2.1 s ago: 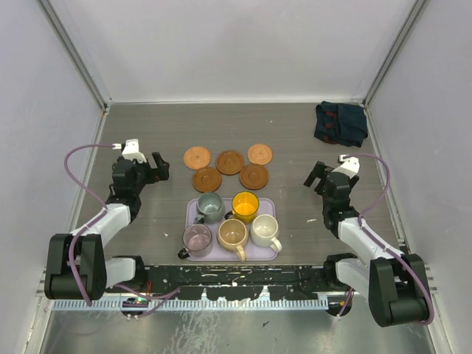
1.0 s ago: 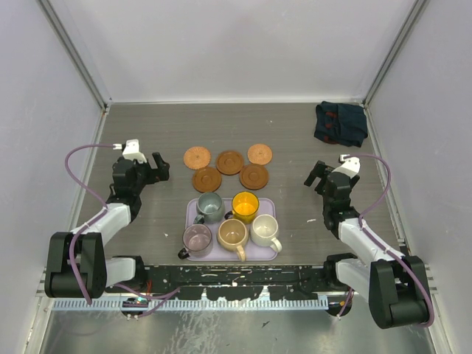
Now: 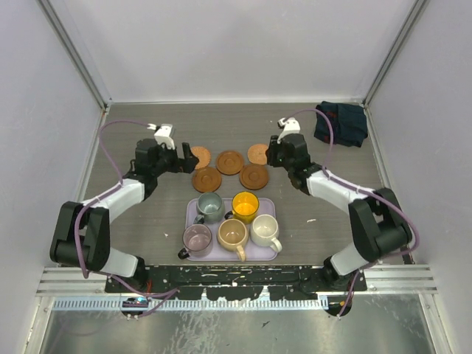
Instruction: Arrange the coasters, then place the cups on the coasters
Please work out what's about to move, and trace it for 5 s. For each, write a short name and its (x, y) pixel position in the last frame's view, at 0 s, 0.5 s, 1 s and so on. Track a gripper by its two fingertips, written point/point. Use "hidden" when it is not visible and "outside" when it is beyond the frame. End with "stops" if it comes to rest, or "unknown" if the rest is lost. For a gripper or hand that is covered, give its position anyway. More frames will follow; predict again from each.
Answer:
light woven coaster: (197, 157) (197, 157) (197, 157) (197, 157) (197, 157) (196, 156) (177, 153) (167, 149) (170, 145) (173, 142) (173, 142)
light woven coaster: (260, 154) hidden hidden hidden (260, 154) (260, 154) (275, 151) (285, 147) (286, 144) stops
robot's left gripper: (176, 156)/(197, 159) (182, 161)/(198, 163) (190, 161)/(192, 161) (195, 151)/(196, 151) (196, 160)/(200, 160) (194, 160)/(200, 160) (180, 156)/(187, 155) (166, 147)/(174, 144) (170, 144)/(177, 141) (173, 142)/(180, 138) (171, 135)/(180, 130)
robot's right gripper: (267, 153)/(272, 152) (239, 155)/(239, 155) (241, 161)/(242, 161) (256, 153)/(256, 153) (259, 152)/(260, 152) (255, 153)/(257, 153) (272, 149)/(273, 149) (285, 145)/(286, 145) (286, 140)/(287, 140) (285, 139)/(286, 139) (284, 131)/(286, 131)

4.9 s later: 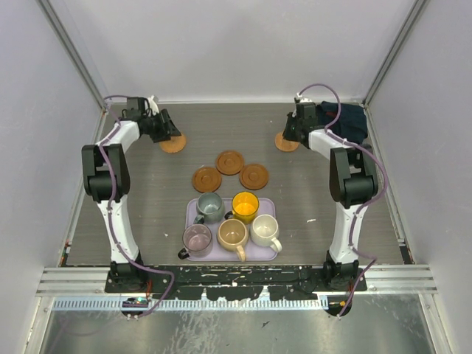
dark brown wooden coaster: (206, 179) (206, 179) (206, 179) (206, 179) (206, 179) (201, 167) (199, 153) (197, 148) (198, 143) (200, 140) (202, 138)
dark brown wooden coaster: (254, 176) (254, 176) (254, 176) (254, 176) (254, 176) (259, 162) (260, 147) (259, 143) stops
robot's left gripper: (172, 138)/(181, 134) (177, 150)/(179, 149) (200, 169)/(200, 169) (202, 177)/(202, 177) (201, 176)/(201, 176) (201, 158)/(201, 158) (198, 143)/(199, 143) (201, 138)/(201, 138) (207, 134)/(207, 134) (212, 132)/(212, 132) (212, 137)/(212, 136)
robot's right gripper: (283, 135)/(285, 135) (272, 137)/(274, 137) (260, 168)/(260, 168) (259, 176)/(259, 176) (257, 168)/(257, 168) (259, 152)/(259, 152) (258, 138)/(258, 138) (255, 134)/(255, 134) (254, 132)/(254, 132) (255, 133)/(255, 133) (256, 138)/(257, 138)

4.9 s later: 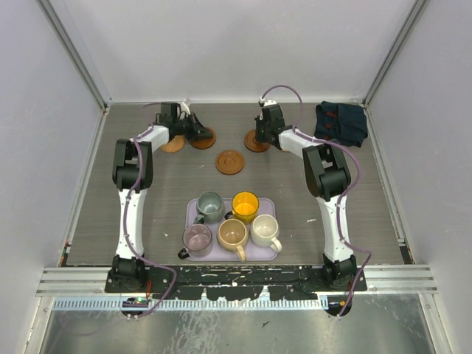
dark brown wooden coaster: (229, 162) (229, 162) (229, 162) (229, 162) (227, 158) (226, 155) (225, 150) (228, 146) (230, 141) stops
robot's left gripper: (212, 136)/(213, 136) (211, 139)/(212, 139) (211, 120)/(213, 119) (200, 141)/(203, 139) (194, 145)/(198, 143) (193, 146)/(198, 144) (192, 149)/(197, 147) stops
robot's right gripper: (256, 137)/(256, 137) (257, 141)/(257, 141) (254, 130)/(254, 130) (229, 151)/(230, 151) (230, 161)/(231, 161) (225, 158)/(225, 158) (225, 146)/(226, 146) (233, 137)/(233, 137) (230, 137)/(231, 136) stops

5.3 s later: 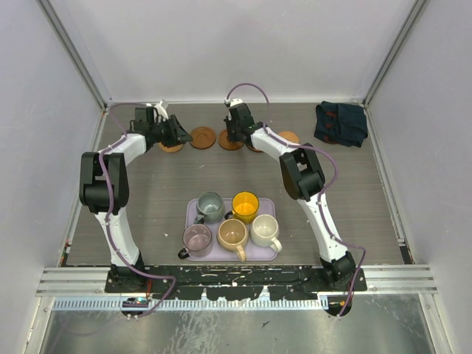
robot's left gripper: (186, 141)/(192, 138) (174, 148)/(180, 145) (173, 146)/(179, 143) (174, 146)/(181, 143) (176, 150)/(183, 147) (176, 149)/(183, 146) (175, 150)/(182, 147) (175, 149)/(182, 146) (171, 143)/(179, 140) (168, 144)/(176, 141) (169, 148)/(177, 145)
robot's right gripper: (230, 137)/(231, 136) (240, 130)/(240, 130) (262, 134)/(263, 134) (260, 139)/(261, 139) (261, 142)/(261, 141) (263, 139)/(264, 139) (263, 137)/(264, 137) (262, 136)/(262, 136) (274, 126)/(274, 126) (288, 137)/(288, 137) (287, 144)/(288, 144)

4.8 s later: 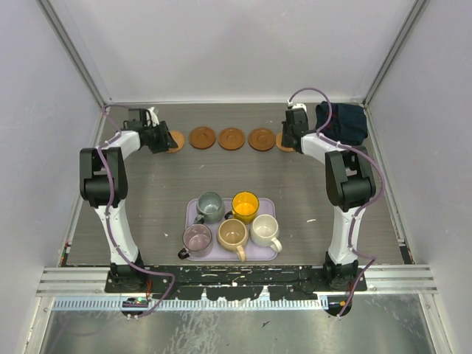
robot's left gripper: (169, 149)/(177, 146) (169, 148)/(177, 144) (169, 148)/(177, 145) (169, 148)/(177, 145) (169, 148)/(178, 145) (169, 141)/(177, 137) (182, 128)/(184, 127) (202, 131)/(203, 131) (201, 130)/(202, 130) (200, 137)/(200, 137) (201, 139)/(202, 138)
robot's right gripper: (287, 142)/(288, 142) (289, 142)/(289, 142) (292, 141)/(293, 141) (292, 144)/(292, 144) (292, 144)/(292, 144) (290, 130)/(291, 130) (294, 139)/(294, 139) (294, 141)/(294, 141) (293, 146)/(293, 146) stops

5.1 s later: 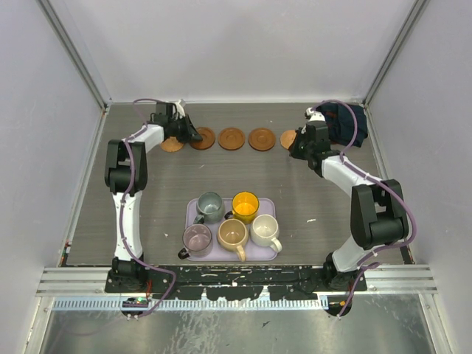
robot's left gripper: (201, 139)/(202, 138) (201, 139)/(202, 139) (201, 141)/(202, 141) (201, 139)/(203, 138) (200, 129)/(205, 127) (180, 124)/(186, 123) (172, 155)/(181, 153) (170, 168)/(190, 167) (166, 179)/(187, 178) (166, 182)/(188, 181) (167, 185)/(189, 183)
robot's right gripper: (290, 149)/(290, 149) (290, 149)/(290, 149) (289, 149)/(289, 149) (289, 150)/(289, 150) (290, 142)/(291, 142) (295, 128)/(315, 134) (302, 139)/(321, 145) (304, 158)/(321, 162) (285, 192)/(301, 192) (279, 222)/(295, 219) (268, 244)/(284, 237)

